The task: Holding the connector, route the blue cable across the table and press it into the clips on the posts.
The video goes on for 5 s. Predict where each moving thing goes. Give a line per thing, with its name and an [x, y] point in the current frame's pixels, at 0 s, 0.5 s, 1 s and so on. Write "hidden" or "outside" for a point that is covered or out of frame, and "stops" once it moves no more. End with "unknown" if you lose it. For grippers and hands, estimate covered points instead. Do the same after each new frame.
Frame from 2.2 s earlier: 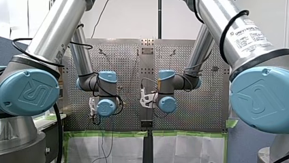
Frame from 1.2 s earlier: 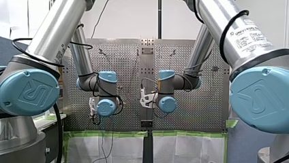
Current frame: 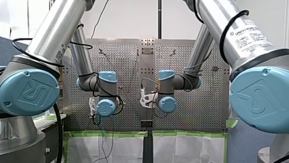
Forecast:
thin blue cable: [107, 137] [107, 137] [107, 137] [107, 137] [107, 138] [108, 137] [108, 136] [107, 133] [106, 130] [105, 126] [104, 122]
robot's left gripper: [118, 98] [118, 98] [118, 98] [118, 98] [117, 100] [117, 101] [117, 96] [117, 93] [117, 85] [113, 74] [107, 62]
robot's right gripper: [154, 97] [154, 97] [154, 97] [154, 97] [154, 97] [154, 97] [154, 97] [154, 97] [155, 91] [147, 74] [141, 59]

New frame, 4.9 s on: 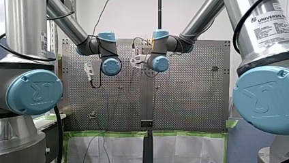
thin blue cable: [105, 123] [102, 119] [98, 115] [96, 112] [95, 109] [94, 106] [92, 105] stops
robot's left gripper: [108, 63] [103, 61] [100, 58] [97, 54] [96, 52] [95, 53] [90, 51] [89, 51] [90, 52] [92, 57] [90, 58]
robot's right gripper: [141, 61] [138, 56] [132, 58] [129, 56] [126, 55] [125, 50] [121, 47] [120, 49] [122, 47] [125, 47] [126, 47]

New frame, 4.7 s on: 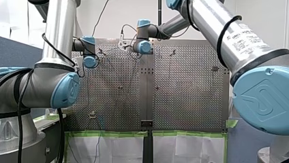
robot's left gripper: [92, 57] [89, 58] [91, 60] [93, 59] [99, 52] [107, 51] [109, 53] [112, 54] [113, 56] [113, 57] [111, 63]
robot's right gripper: [126, 47] [126, 47] [125, 52] [126, 58] [130, 62] [134, 65] [135, 65] [136, 65] [136, 65] [136, 65] [137, 72]

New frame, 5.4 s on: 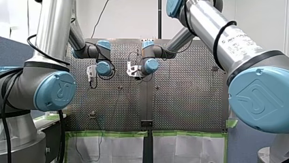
thin blue cable: [96, 105] [95, 104] [93, 102] [91, 100] [90, 99] [90, 97] [91, 96] stops
robot's left gripper: [110, 71] [109, 85] [111, 88] [113, 87] [113, 87] [109, 85] [109, 88] [111, 87] [116, 85] [124, 85] [132, 88]
robot's right gripper: [136, 77] [137, 83] [136, 85] [138, 85] [141, 83] [144, 83] [144, 83] [144, 83] [144, 83] [147, 83] [148, 83]

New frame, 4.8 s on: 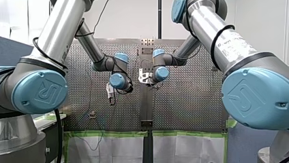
robot's left gripper: [131, 87] [131, 86] [132, 88] [133, 91] [132, 91] [131, 90] [131, 90] [130, 90] [132, 82] [132, 71] [131, 61]
robot's right gripper: [148, 83] [148, 83] [148, 83] [148, 83] [148, 83] [148, 83] [148, 83] [148, 83] [148, 78] [150, 67] [151, 54]

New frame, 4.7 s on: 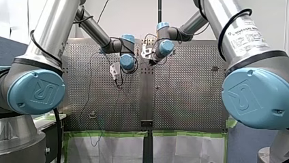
thin blue cable: [92, 91] [93, 89] [95, 88] [96, 86] [96, 86] [97, 86] [97, 85] [98, 84] [99, 83] [100, 82] [101, 81]
robot's left gripper: [131, 67] [130, 55] [130, 48] [130, 54] [128, 51] [130, 55] [130, 55] [131, 56] [132, 54] [136, 45] [145, 43]
robot's right gripper: [150, 62] [152, 47] [153, 46] [153, 51] [155, 51] [160, 52] [162, 53] [162, 53] [162, 53] [163, 52] [166, 56]

